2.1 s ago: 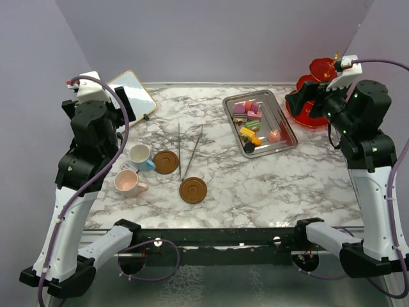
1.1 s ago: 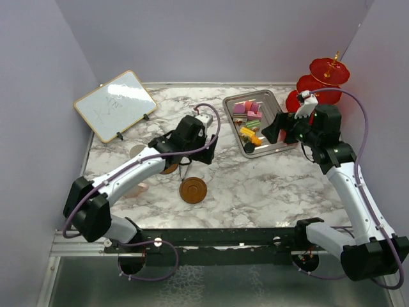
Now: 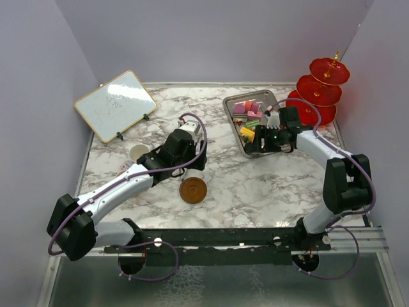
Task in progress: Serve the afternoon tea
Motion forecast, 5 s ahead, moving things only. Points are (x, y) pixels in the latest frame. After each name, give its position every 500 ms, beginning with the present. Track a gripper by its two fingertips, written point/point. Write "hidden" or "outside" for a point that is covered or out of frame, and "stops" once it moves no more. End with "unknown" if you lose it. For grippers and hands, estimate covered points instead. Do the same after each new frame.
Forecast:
metal tray of pastries: (260, 123) (260, 123) (260, 123) (260, 123) (260, 123) (260, 123) (260, 123) (258, 125) (251, 131) (242, 138) (237, 144)
robot's left gripper: (188, 155)/(206, 160) (183, 149)/(202, 155) (174, 149)/(195, 155) (174, 149)/(194, 155) (172, 150)/(193, 155) (168, 151)/(189, 156) (166, 152)/(187, 157) (165, 152)/(187, 157) (164, 152)/(186, 157) (160, 152)/(182, 156) (156, 152)/(178, 156)
robot's right gripper: (249, 151)/(260, 151) (248, 150)/(259, 150) (247, 153)/(258, 153) (245, 155)/(256, 155) (239, 146)/(248, 145) (230, 142)/(238, 141) (232, 143)/(240, 141) (233, 145)/(238, 144) (226, 149)/(229, 148) (213, 157)/(215, 156) (208, 166)/(211, 164)

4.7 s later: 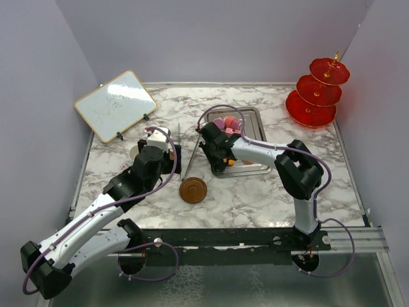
red three-tier stand: (318, 95) (318, 95) (318, 95) (318, 95) (318, 95) (318, 95) (314, 97) (306, 103) (298, 109) (291, 113) (288, 116)
robot's right gripper: (209, 162)/(211, 161) (207, 162)/(211, 159) (230, 108)/(243, 105) (286, 71)/(305, 72) (311, 63)/(332, 67) (319, 56)/(340, 60) (326, 55)/(337, 57) (331, 54)/(333, 55) (316, 68)/(318, 68) (302, 77)/(303, 77) (297, 80)/(300, 80)

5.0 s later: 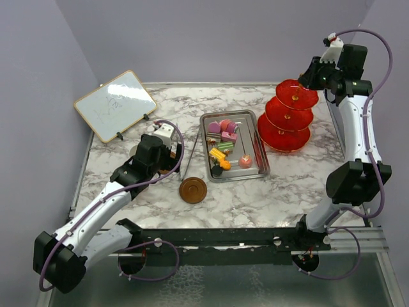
robot's left gripper: (157, 150)/(179, 157) (155, 150)/(178, 156) (147, 146)/(172, 150) (141, 146)/(166, 149) (141, 148)/(166, 150) (139, 148)/(164, 150) (138, 148)/(163, 149) (133, 147)/(158, 147) (129, 147)/(154, 146) (125, 146)/(151, 143) (124, 145)/(150, 142)
robot's right gripper: (297, 80)/(300, 80) (294, 76)/(310, 77) (292, 82)/(309, 79) (255, 115)/(266, 108) (237, 155)/(248, 150) (232, 161)/(243, 156) (213, 171)/(227, 165) (208, 171)/(223, 166) (200, 167)/(215, 164) (183, 157)/(196, 156) (182, 158)/(193, 157)

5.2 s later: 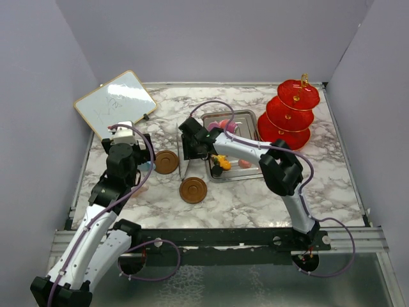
metal tongs: (187, 152) (185, 151) (184, 146) (209, 149) (241, 182) (242, 190) (242, 191) (242, 191) (242, 191) (241, 190) (237, 186)
robot's right gripper: (185, 159)/(193, 158) (188, 160)/(190, 159) (187, 151)/(188, 151) (225, 161)/(225, 161) (252, 189)/(252, 189) (252, 196)/(254, 196) (244, 198)/(253, 196) (236, 204)/(255, 197) (235, 211)/(254, 203) (238, 210)/(252, 204) (237, 201)/(246, 197)

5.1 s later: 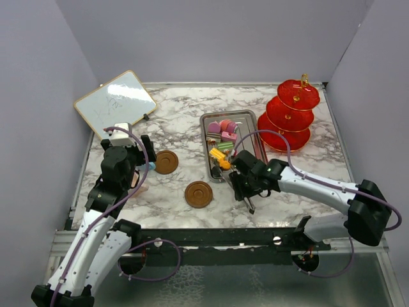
metal tongs: (236, 185) (237, 178) (239, 169) (237, 164) (235, 161) (234, 161) (233, 161) (231, 161) (230, 161) (230, 160) (239, 165)
robot's left gripper: (126, 144)/(151, 141) (135, 142)/(160, 142) (176, 152)/(194, 149) (211, 165)/(225, 157) (223, 159)/(230, 152) (228, 154)/(231, 152) (228, 154)/(231, 152) (227, 154)/(230, 152) (226, 154)/(228, 152) (223, 156)/(231, 150) (205, 161)/(221, 155)
robot's right gripper: (236, 198)/(246, 195) (237, 191)/(247, 187) (239, 181)/(249, 178) (236, 177)/(245, 174) (232, 173)/(241, 170) (232, 176)/(240, 173) (226, 180)/(239, 176) (222, 180)/(233, 178) (222, 179)/(230, 177) (226, 175)/(231, 174) (238, 175)/(245, 173)

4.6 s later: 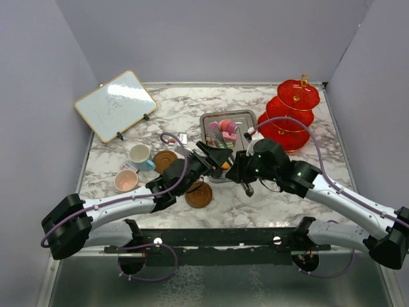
metal tongs: (231, 160) (240, 166) (241, 169) (233, 166) (227, 164) (225, 164) (226, 163) (226, 161) (228, 160) (234, 159) (240, 159)
robot's left gripper: (222, 157)/(231, 150) (202, 158)/(219, 153) (169, 153)/(193, 154) (211, 157)/(224, 151) (215, 155)/(221, 149) (217, 151)/(219, 148) (218, 151)/(220, 148) (219, 151)/(221, 148) (219, 152)/(222, 148) (215, 157)/(222, 149) (202, 155)/(214, 146)
robot's right gripper: (227, 174)/(233, 173) (239, 176)/(246, 174) (241, 183)/(248, 181) (225, 179)/(231, 177) (219, 176)/(225, 175) (218, 177)/(224, 176) (219, 178)/(227, 176) (219, 178)/(230, 175) (221, 175)/(229, 174) (229, 171)/(236, 169) (237, 172)/(244, 170)

